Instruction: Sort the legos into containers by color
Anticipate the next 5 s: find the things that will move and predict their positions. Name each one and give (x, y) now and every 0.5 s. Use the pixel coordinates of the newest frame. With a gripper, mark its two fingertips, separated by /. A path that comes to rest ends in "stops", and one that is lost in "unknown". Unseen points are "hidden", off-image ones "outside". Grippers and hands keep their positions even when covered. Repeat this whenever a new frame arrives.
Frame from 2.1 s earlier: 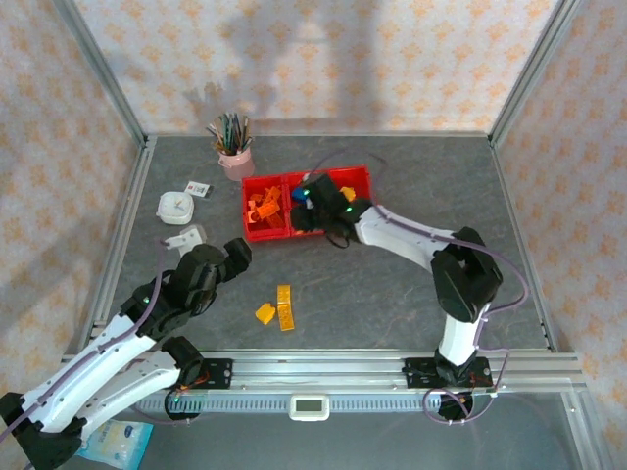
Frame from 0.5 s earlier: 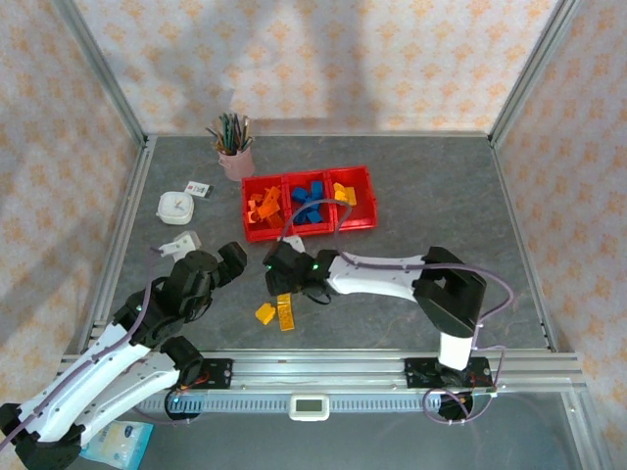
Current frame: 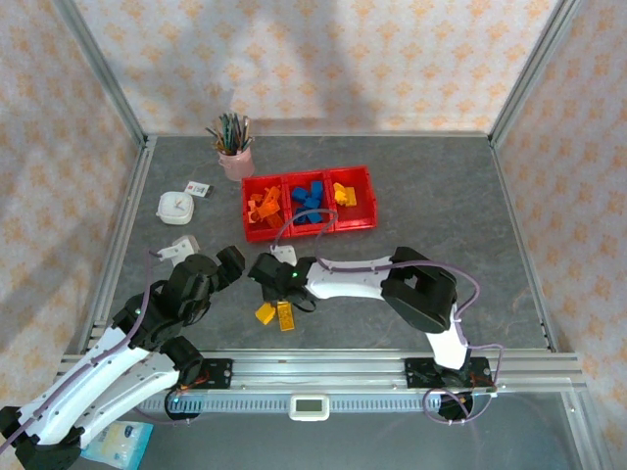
yellow rectangular lego brick: (284, 296) (284, 298) (317, 247) (344, 204) (345, 201) (355, 212) (355, 212) (355, 212) (355, 212) (355, 212) hidden
robot's left gripper: (204, 271)/(234, 253) (204, 271)/(235, 253) (213, 267)/(244, 251) (239, 251)/(271, 237) (243, 244)/(273, 231) (221, 254)/(251, 238) (208, 269)/(237, 252) (207, 271)/(237, 253) (208, 271)/(238, 254) (220, 264)/(251, 249) (241, 247)/(273, 235)
robot's right gripper: (271, 287)/(292, 284) (279, 287)/(291, 285) (295, 247)/(306, 246) (341, 178)/(353, 180) (330, 180)/(352, 181) (293, 243)/(318, 238) (275, 301)/(301, 293) (277, 319)/(299, 311) (287, 316)/(298, 312) (311, 259)/(321, 259) (345, 184)/(356, 186)

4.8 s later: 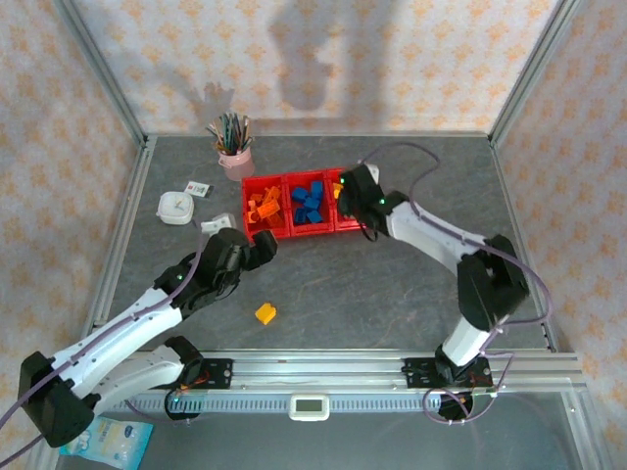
chunky yellow lego piece: (265, 313) (265, 313) hidden hidden hidden hidden hidden hidden hidden (345, 204) (345, 204)
robot's left gripper: (236, 251)/(267, 238) (241, 245)/(273, 232) (223, 250)/(255, 235) (204, 267)/(234, 248) (200, 269)/(230, 249) (201, 269)/(231, 250) (215, 257)/(246, 241) (239, 234)/(271, 220) (221, 223)/(252, 208) (152, 247)/(184, 228) (177, 229)/(211, 222)
robot's right gripper: (345, 201)/(356, 203) (341, 182)/(359, 184) (299, 240)/(324, 234) (263, 308)/(288, 290) (254, 314)/(274, 298) (257, 311)/(269, 302) (299, 235)/(313, 233) (339, 177)/(354, 179) (352, 168)/(387, 174) (441, 219)/(472, 235) (426, 219)/(459, 228)

